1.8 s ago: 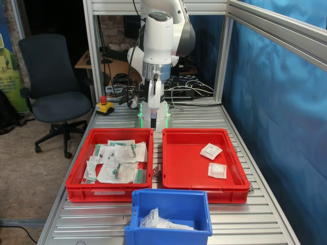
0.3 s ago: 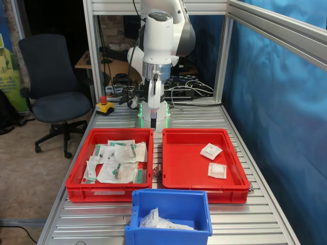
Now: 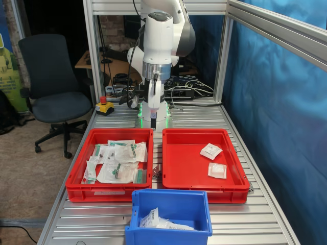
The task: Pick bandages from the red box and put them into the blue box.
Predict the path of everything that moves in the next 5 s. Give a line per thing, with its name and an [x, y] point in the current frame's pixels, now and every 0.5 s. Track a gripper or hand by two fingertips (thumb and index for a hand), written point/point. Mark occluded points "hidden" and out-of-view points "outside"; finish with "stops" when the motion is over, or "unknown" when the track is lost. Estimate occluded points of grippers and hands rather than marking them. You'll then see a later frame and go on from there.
gripper: [154, 114]/[153, 123] [154, 114]/[153, 123] [154, 114]/[153, 123] [155, 114]/[154, 123] [165, 117]/[167, 128] [175, 133]/[178, 145] [181, 147]/[184, 160] [189, 155]/[192, 169] [197, 157]/[202, 170] [206, 157]/[211, 170] [212, 162]/[218, 175]

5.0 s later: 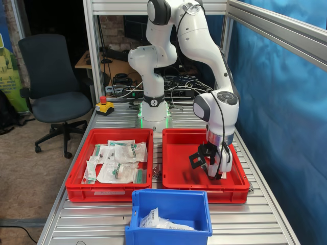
white bandage packet: [217, 170] [217, 170] [217, 170] [218, 170] [217, 171] [216, 172] [213, 169] [210, 165] [205, 161] [186, 155] [165, 157]
gripper: [212, 162]/[218, 175] [217, 162]/[223, 176] [219, 161]/[227, 174] [217, 162]/[224, 175] [215, 166]/[219, 174] [216, 169]/[217, 171] [216, 166]/[217, 167] [213, 159]/[214, 161] [206, 157]/[206, 159] [186, 150]/[185, 152] [164, 152]/[163, 153]

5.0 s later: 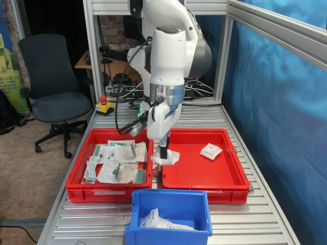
white bandage packet: [165, 157] [161, 169] [158, 180] [153, 188] [149, 192] [146, 202] [149, 215] stops
human hand: outside outside outside outside outside outside [43, 39]/[47, 46] [97, 51]/[100, 59] outside outside outside
gripper: [164, 152]/[163, 153] [163, 171]/[162, 172] [157, 181]/[156, 183] [151, 181]/[150, 182] [146, 180]/[145, 182] [146, 179]/[143, 183] [148, 177]/[140, 185] [150, 175]/[139, 188] [163, 168]/[154, 181] [180, 153]/[174, 163] [177, 134]/[173, 143]

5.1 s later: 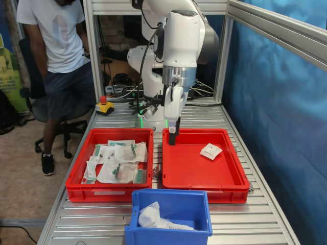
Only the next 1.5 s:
gripper: [176, 131]/[172, 140] [172, 121]/[168, 129] [164, 118]/[159, 127] [161, 118]/[159, 127]

